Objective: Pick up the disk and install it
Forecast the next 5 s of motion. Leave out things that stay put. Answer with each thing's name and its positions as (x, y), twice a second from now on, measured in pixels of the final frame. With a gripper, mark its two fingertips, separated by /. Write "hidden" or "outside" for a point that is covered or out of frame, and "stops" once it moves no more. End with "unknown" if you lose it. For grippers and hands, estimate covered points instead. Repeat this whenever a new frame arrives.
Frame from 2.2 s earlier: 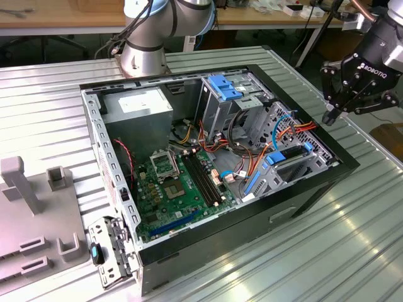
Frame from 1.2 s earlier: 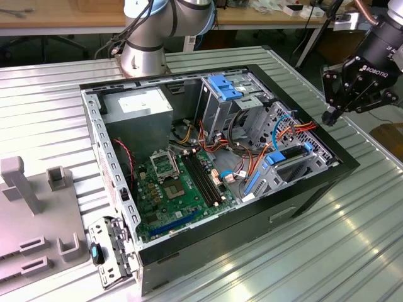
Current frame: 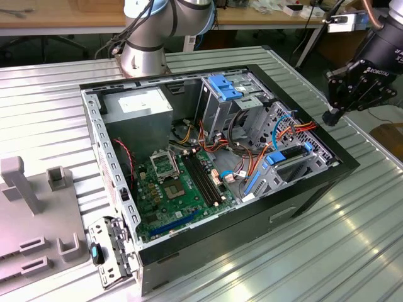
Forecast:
gripper: (329, 119)/(329, 119) (331, 119)/(331, 119) (325, 121)/(334, 121) (319, 120)/(333, 121) (314, 119)/(327, 119) (314, 120)/(327, 120) (312, 122)/(326, 122) (315, 123)/(322, 122) stops

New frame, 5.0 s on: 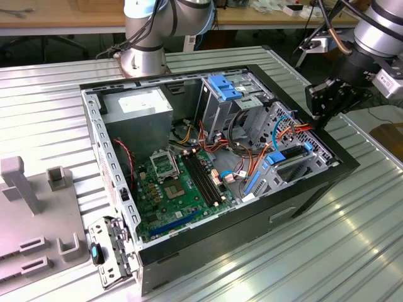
gripper: (313, 123)/(320, 123) (316, 122)/(318, 122) (320, 117)/(323, 117) (321, 117)/(324, 117) (321, 117)/(324, 117) (321, 117)/(324, 117) (321, 117)/(324, 118) stops

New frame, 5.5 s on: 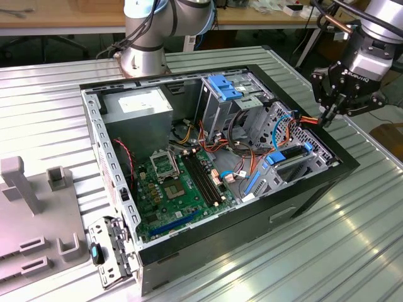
black SATA power connector: (322, 122) (320, 123) (317, 124) (316, 124) (315, 124) (315, 125) (314, 125) (311, 126) (307, 127) (304, 129) (302, 131)
gripper: (323, 120)/(327, 121) (322, 120)/(326, 122) (319, 121)/(322, 123) (318, 121)/(321, 123) (317, 121)/(320, 123) (317, 122)/(320, 124) (316, 122)/(320, 124) (312, 123)/(315, 126) (311, 125)/(314, 127) (310, 126)/(313, 129) (304, 129)/(307, 131)

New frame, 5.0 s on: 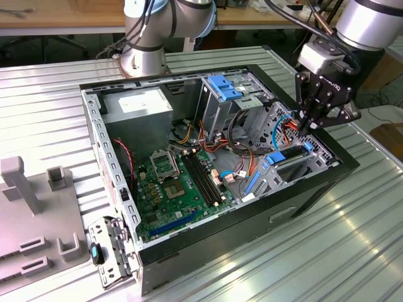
black SATA power connector: (302, 131) (302, 133) (299, 137) (298, 139) (298, 142) (298, 142) (297, 143) stops
gripper: (304, 129)/(307, 131) (304, 131)/(307, 134) (301, 134)/(304, 137) (300, 138)/(302, 141) (301, 140)/(303, 143) (300, 141)/(302, 144) (299, 142)/(301, 145) (298, 143)/(300, 146) (296, 142)/(298, 144) stops

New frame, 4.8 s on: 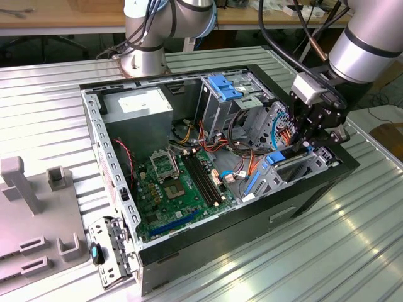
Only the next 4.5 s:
gripper: (295, 141)/(298, 145) (296, 138)/(301, 143) (296, 137)/(301, 143) (299, 137)/(301, 139) (300, 138)/(300, 138) (302, 135)/(302, 135) (313, 120)/(313, 120) (318, 119)/(318, 119) (312, 112)/(312, 113) (301, 102)/(301, 103)

